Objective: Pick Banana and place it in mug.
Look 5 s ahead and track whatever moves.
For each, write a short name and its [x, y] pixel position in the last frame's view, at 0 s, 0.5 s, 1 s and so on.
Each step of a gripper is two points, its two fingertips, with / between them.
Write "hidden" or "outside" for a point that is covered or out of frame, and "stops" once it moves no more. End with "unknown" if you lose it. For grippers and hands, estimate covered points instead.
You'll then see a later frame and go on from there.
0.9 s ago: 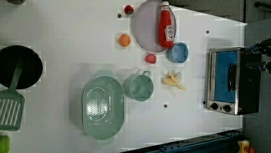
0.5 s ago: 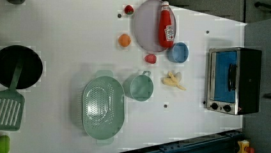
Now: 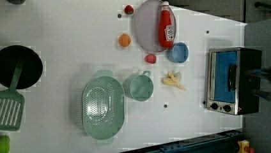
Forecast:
peeled yellow toy banana: [173, 81] [173, 81] [173, 81] [173, 83] [173, 82] [191, 79] [220, 85] [204, 96] [158, 99] [148, 91] [145, 91]
black two-finger gripper: [245, 72]/[252, 92] [183, 83]/[193, 97] [178, 73]/[187, 86] [175, 77]/[180, 87] [175, 79]/[177, 86] [194, 76]/[195, 83] [225, 80]/[226, 88] [210, 91]/[212, 100] [163, 94]/[166, 103] [151, 87]/[153, 96] [144, 84]/[151, 99]

